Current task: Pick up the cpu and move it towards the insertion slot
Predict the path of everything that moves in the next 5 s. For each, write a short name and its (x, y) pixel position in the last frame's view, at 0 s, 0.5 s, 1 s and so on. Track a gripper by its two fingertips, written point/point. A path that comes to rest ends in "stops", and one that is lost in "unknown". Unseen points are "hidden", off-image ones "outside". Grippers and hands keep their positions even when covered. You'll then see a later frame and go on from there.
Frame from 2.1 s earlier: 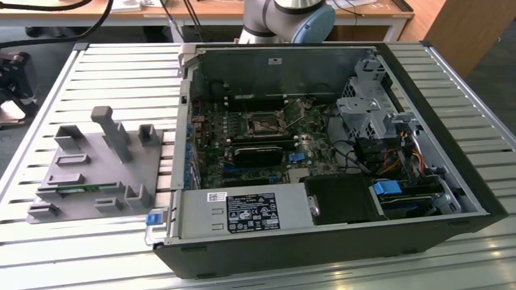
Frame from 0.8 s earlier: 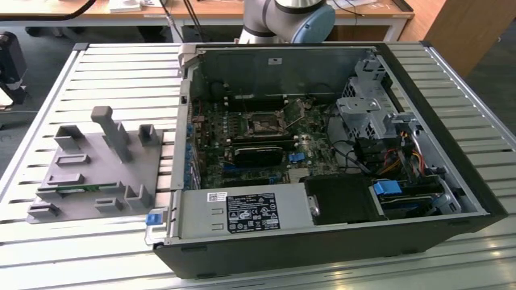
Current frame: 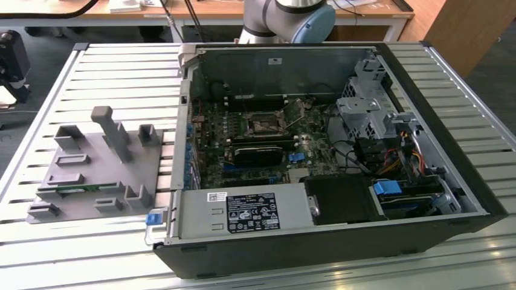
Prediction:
square silver CPU chip: (1, 97) (4, 95) (6, 93) (9, 91) (12, 89) (22, 87) (36, 86) (50, 85) (64, 85) (70, 85) (77, 85)
gripper: (20, 97)/outside (23, 97)/outside (27, 95)/outside (25, 91)/outside (26, 87)/outside (39, 86)/(4, 87) (56, 86)/(21, 86) (72, 85)/(38, 85) (82, 85)/(48, 85) (90, 85)/(55, 84) (96, 85)/(62, 84)

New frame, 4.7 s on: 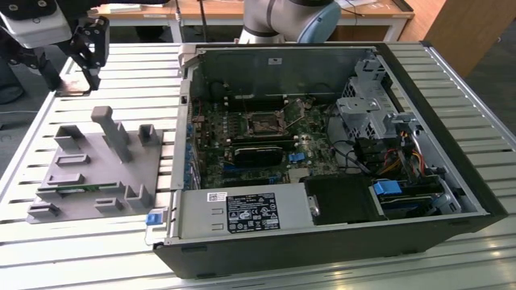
square silver CPU chip: (73, 85) (79, 85) (86, 85) (95, 84) (103, 84) (112, 84) (119, 83) (127, 82) (133, 82) (137, 81) (143, 81)
gripper: (92, 85)/(58, 84) (99, 85)/(65, 84) (106, 84)/(72, 84) (114, 84)/(80, 84) (122, 84)/(89, 84) (130, 84)/(97, 83) (137, 83)/(104, 83) (143, 83)/(111, 82) (149, 83)/(117, 82) (155, 82)/(123, 81) (161, 81)/(129, 81)

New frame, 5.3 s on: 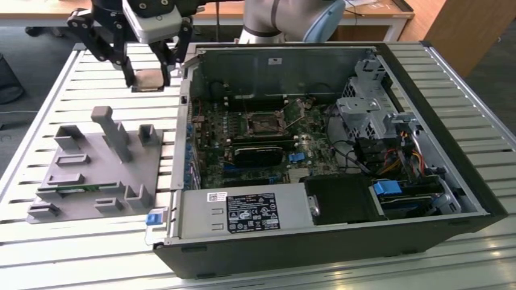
square silver CPU chip: (148, 80) (152, 79) (157, 77) (162, 76) (166, 75) (173, 74) (179, 73) (185, 71) (192, 70) (198, 69) (206, 68)
gripper: (164, 81)/(132, 81) (169, 80)/(137, 79) (173, 79)/(142, 78) (177, 77)/(147, 76) (183, 75)/(152, 75) (189, 74)/(159, 73) (195, 73)/(165, 72) (201, 72)/(171, 71) (207, 71)/(177, 70) (213, 70)/(184, 70) (220, 69)/(191, 69)

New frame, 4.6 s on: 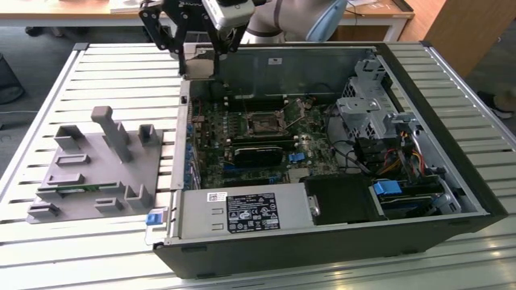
square silver CPU chip: (199, 68) (207, 67) (215, 66) (222, 65) (228, 64) (234, 63) (239, 61) (245, 59) (250, 58) (254, 56) (259, 54)
gripper: (214, 70)/(185, 69) (221, 69)/(193, 68) (228, 68)/(200, 67) (235, 67)/(208, 66) (242, 66)/(215, 65) (249, 65)/(221, 64) (254, 63)/(228, 62) (258, 61)/(232, 60) (262, 59)/(236, 59) (267, 57)/(241, 57) (270, 55)/(245, 55)

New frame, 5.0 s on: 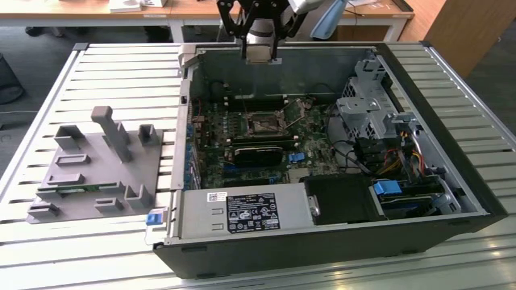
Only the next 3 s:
square silver CPU chip: (259, 54) (262, 52) (265, 50) (269, 49) (272, 49) stops
gripper: (270, 55)/(245, 55) (273, 53)/(248, 53) (276, 51)/(252, 51) (280, 51)/(256, 50) (284, 50)/(259, 50) stops

